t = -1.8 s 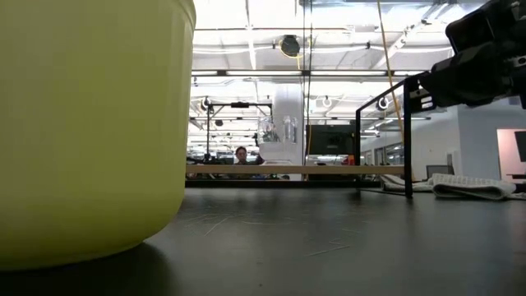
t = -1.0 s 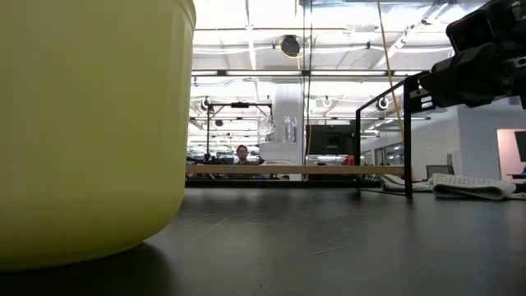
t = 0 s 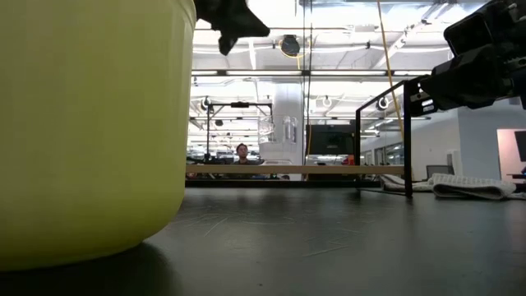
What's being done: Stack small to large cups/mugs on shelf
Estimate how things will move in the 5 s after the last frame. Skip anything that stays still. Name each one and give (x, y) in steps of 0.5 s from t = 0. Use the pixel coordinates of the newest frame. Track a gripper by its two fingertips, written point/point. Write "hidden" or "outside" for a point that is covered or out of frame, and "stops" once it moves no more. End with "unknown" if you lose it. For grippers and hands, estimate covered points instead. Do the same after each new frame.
left gripper: (224, 54)/(269, 32) (232, 69)/(276, 58) (235, 90)/(277, 93) (241, 87)/(275, 96) (243, 86)/(273, 99) (240, 88)/(270, 107) (239, 90)/(268, 112) (240, 90)/(268, 114) (246, 99)/(269, 120) (252, 108)/(271, 126) (254, 89)/(277, 109)

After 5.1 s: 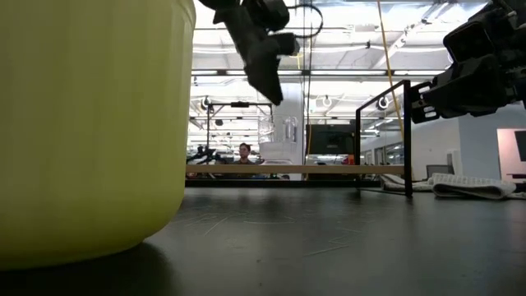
clear glass mug: (277, 140) (277, 140) (277, 140) (277, 140) (276, 140) (275, 140) (274, 140) (263, 122) (251, 108) (236, 110) (221, 111)
left gripper: (254, 84)/(279, 104) (245, 94)/(268, 116) (243, 102)/(267, 124) (247, 105)/(271, 127) (254, 111)/(274, 129) (262, 122)/(274, 132) (270, 132)/(274, 136) (260, 116)/(265, 119) (250, 104)/(254, 106) (234, 104)/(238, 106) (219, 104)/(223, 107)

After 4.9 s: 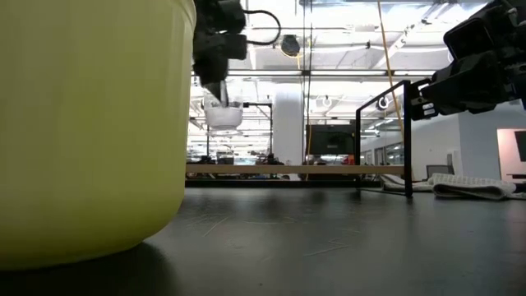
clear glass mug: (224, 111) (210, 112) (209, 128) (204, 138) stops
left gripper: (221, 104)/(225, 106) (210, 107)/(216, 109) (207, 121)/(214, 123) (201, 130)/(206, 132) (203, 131)/(209, 133) (203, 130)/(209, 133) (202, 130)/(208, 134) (200, 130)/(208, 135) (197, 126)/(207, 134) (184, 105)/(205, 120) (159, 87)/(190, 92)

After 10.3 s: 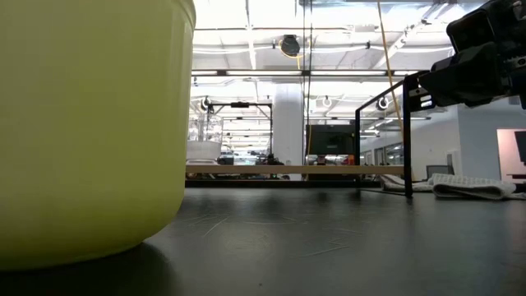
left gripper: outside outside outside (140, 8)/(219, 11) (142, 16)/(231, 19) (141, 22)/(233, 24) (136, 23)/(225, 22) (144, 31)/(224, 27) (166, 49)/(227, 43) (187, 68)/(229, 59) (194, 71)/(228, 65)

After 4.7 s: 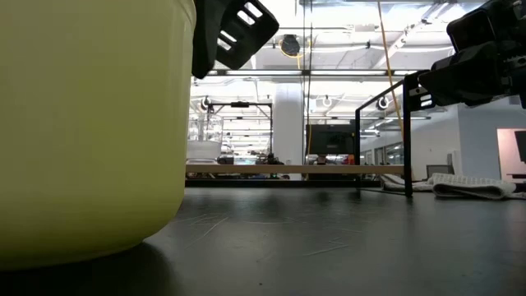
yellow mug: (86, 127) (105, 113) (164, 51) (203, 29) (204, 63) (223, 60) (252, 42) (271, 69) (281, 91) (280, 106) (279, 121)
left gripper: (196, 76)/(230, 66) (198, 59)/(230, 55) (211, 17)/(235, 13) (205, 10)/(219, 7) (199, 40)/(210, 37) (212, 39)/(222, 36) (232, 35)/(241, 31) (253, 58)/(261, 57) (266, 79)/(272, 79) (265, 94)/(271, 96) (265, 110)/(270, 113)

